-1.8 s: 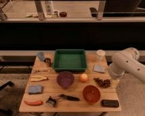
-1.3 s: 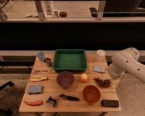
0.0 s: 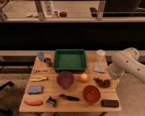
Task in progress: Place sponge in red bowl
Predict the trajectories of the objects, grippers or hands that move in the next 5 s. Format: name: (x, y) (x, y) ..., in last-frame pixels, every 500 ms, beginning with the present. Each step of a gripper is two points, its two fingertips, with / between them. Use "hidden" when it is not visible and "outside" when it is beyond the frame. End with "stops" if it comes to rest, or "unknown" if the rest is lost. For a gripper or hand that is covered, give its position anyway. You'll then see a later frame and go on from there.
robot's right gripper: (113, 86)/(106, 70) (113, 86)/(106, 70) (113, 86)/(106, 70) (113, 86)/(106, 70) (113, 86)/(106, 70) (108, 87)/(100, 71) (103, 89)/(94, 73) (96, 90)/(87, 74) (89, 90)/(79, 76) (84, 91)/(73, 77) (77, 91)/(66, 77)

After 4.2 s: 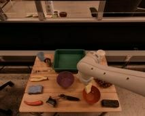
robot's right gripper: (88, 91)/(78, 76) (81, 91)/(70, 77) (76, 91)/(64, 78) (69, 91)/(58, 79) (65, 90)/(53, 78) (60, 89)/(49, 78) (58, 93)/(46, 82) (50, 95)/(39, 85) (46, 94)/(33, 85) (42, 94)/(30, 85) (40, 94)/(29, 84)

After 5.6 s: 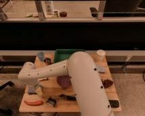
blue sponge: (36, 90) (35, 90) (35, 89) (41, 83) (50, 73) (60, 70) (71, 72) (82, 77) (85, 82) (89, 83) (93, 86)
robot's right gripper: (40, 94)/(30, 85) (39, 93)/(32, 85) (37, 89)/(35, 86) (42, 82)/(40, 81) (53, 72)/(52, 71) (63, 69)/(62, 66) (75, 72)/(74, 70) (87, 78)/(86, 76) (88, 81)/(87, 80) (94, 82)/(93, 80) (95, 85)/(95, 84)

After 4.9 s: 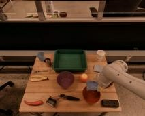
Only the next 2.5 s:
blue sponge: (93, 86) (92, 88) (95, 91) (93, 91) (88, 89) (90, 94)
robot's right gripper: (96, 84)/(95, 83) (95, 86)/(94, 85) (99, 88)/(98, 87) (100, 91)/(93, 85) (98, 92)/(83, 81) (100, 92)/(86, 80)

